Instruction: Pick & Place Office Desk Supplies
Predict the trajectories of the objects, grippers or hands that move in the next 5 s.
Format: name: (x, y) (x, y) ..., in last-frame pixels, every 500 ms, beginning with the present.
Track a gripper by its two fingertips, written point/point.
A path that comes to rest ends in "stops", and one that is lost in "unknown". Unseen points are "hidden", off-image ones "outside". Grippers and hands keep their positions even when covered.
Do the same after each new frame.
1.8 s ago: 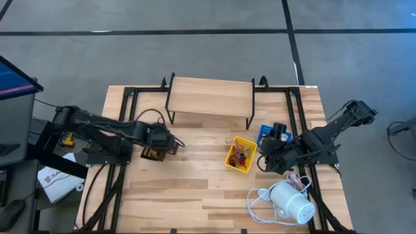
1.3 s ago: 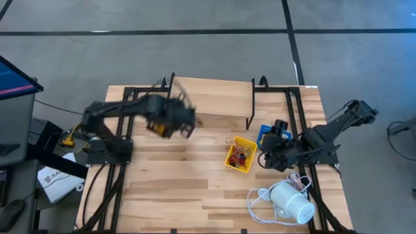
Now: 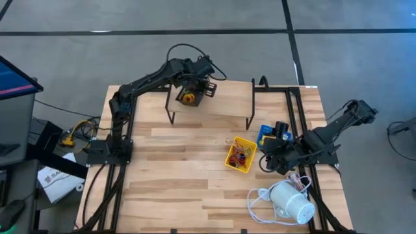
robot's left gripper: (199, 88)/(202, 89) (196, 92)/(199, 93) (198, 84)/(201, 86) (214, 128)/(215, 133) (215, 132)/(216, 136) (222, 136)/(223, 139) (227, 135)/(228, 138) (233, 142)/(234, 146) (235, 145)/(236, 149) (227, 138)/(229, 141) (227, 142)/(228, 145)
robot's right gripper: (260, 149)/(263, 135) (260, 149)/(263, 136) (260, 149)/(263, 136) (254, 153)/(257, 140) (251, 163)/(252, 151) (250, 161)/(251, 148) stops

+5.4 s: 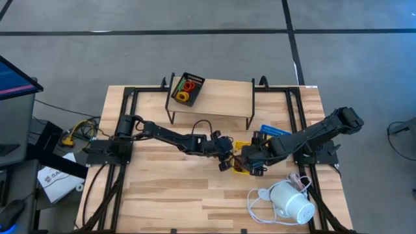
yellow basket with rubber bands: (244, 158) (244, 158) (247, 160) (251, 162) (254, 164) stops
robot's left gripper: (232, 148)/(233, 152) (236, 149)/(237, 153) (227, 149)/(227, 150) (238, 159)/(238, 160) (233, 162)/(234, 164) (235, 170)/(235, 171) (241, 170)/(241, 172) (249, 166)/(249, 168) (253, 160)/(253, 161) (254, 156)/(254, 160) (250, 152)/(249, 160)
robot's right gripper: (249, 159)/(251, 146) (248, 158)/(250, 146) (248, 159)/(249, 146) (248, 159)/(249, 146) (248, 161)/(249, 148) (248, 159)/(249, 146) (248, 153)/(251, 141) (254, 145)/(260, 134) (255, 146)/(262, 135) (258, 146)/(265, 135) (259, 148)/(265, 136)

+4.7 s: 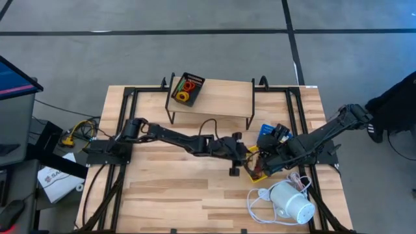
yellow basket with rubber bands: (259, 163) (257, 164) (257, 164) (257, 164) (257, 164) (247, 160) (248, 138) (243, 102) (242, 96) (235, 94) (235, 94)
robot's left gripper: (252, 154)/(252, 160) (235, 167)/(233, 174) (193, 155)/(192, 163) (180, 151)/(180, 159) (181, 153)/(180, 160) (180, 154)/(180, 161) (181, 152)/(180, 159) (180, 150)/(181, 157) (180, 150)/(181, 157) (180, 150)/(180, 157) (177, 129)/(179, 136)
robot's right gripper: (259, 146)/(265, 135) (256, 157)/(262, 146) (243, 165)/(251, 157) (239, 167)/(248, 159) (243, 165)/(245, 162) (235, 161)/(235, 161) (234, 139)/(234, 139) (232, 98)/(232, 98) (231, 94)/(231, 94) (223, 90)/(228, 88) (210, 98)/(213, 92)

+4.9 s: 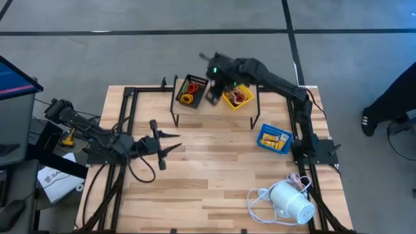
robot's left gripper: (181, 136)/(182, 143) (160, 102)/(164, 107) (183, 83)/(186, 89) (199, 81)/(202, 84) (196, 80)/(200, 82) (197, 87)/(201, 89) (192, 84)/(195, 86) (191, 87)/(195, 90) (190, 87)/(194, 90) (189, 87)/(192, 89) (186, 84)/(189, 86)
robot's right gripper: (211, 91)/(215, 86) (215, 92)/(218, 85) (219, 88)/(221, 82) (229, 86)/(232, 80) (231, 91)/(233, 86) (229, 92)/(231, 87) (229, 91)/(231, 87) (231, 88)/(234, 84) (233, 88)/(237, 84) (235, 88)/(240, 84) (239, 87)/(243, 83)

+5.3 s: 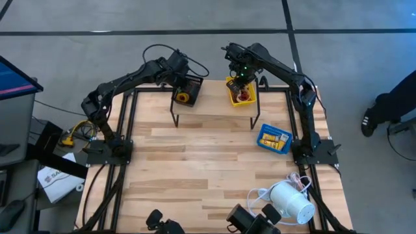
robot's left gripper: (186, 83)/(189, 85) (183, 81)/(186, 83) (183, 78)/(186, 80) (182, 74)/(188, 78) (181, 67)/(186, 72) (188, 76)/(192, 82) (175, 79)/(179, 86) (166, 89)/(169, 96) (167, 93)/(170, 99) (171, 96)/(174, 102) (173, 101)/(176, 107)
robot's right gripper: (240, 87)/(245, 83) (243, 86)/(248, 83) (244, 85)/(249, 81) (245, 85)/(252, 80) (242, 81)/(250, 75) (246, 84)/(254, 78) (243, 108)/(251, 102) (247, 140)/(256, 133) (269, 153)/(276, 144) (265, 152)/(270, 144) (262, 153)/(267, 145)

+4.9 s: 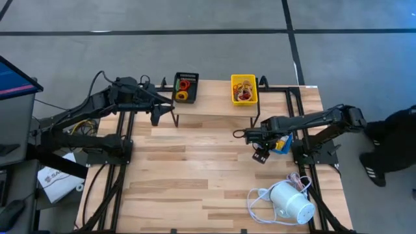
blue basket with glue sticks: (274, 139) (274, 139) (274, 139) (274, 139) (274, 139) (274, 141) (275, 142) (266, 137) (240, 135) (240, 124) (239, 113)
robot's left gripper: (173, 101)/(175, 107) (175, 99)/(177, 106) (175, 99)/(177, 106) (175, 99)/(177, 106) (175, 99)/(177, 106) (175, 99)/(177, 106) (175, 99)/(177, 106) (175, 99)/(177, 105) (169, 93)/(172, 100) (158, 92)/(161, 99) (158, 95)/(161, 101)
robot's right gripper: (262, 153)/(267, 145) (260, 151)/(265, 143) (259, 148)/(265, 142) (257, 145)/(263, 138) (256, 148)/(262, 142) (259, 150)/(264, 145) (261, 147)/(261, 147) (261, 143)/(261, 143) (227, 135)/(227, 135) (220, 117)/(220, 117) (222, 112)/(222, 112)

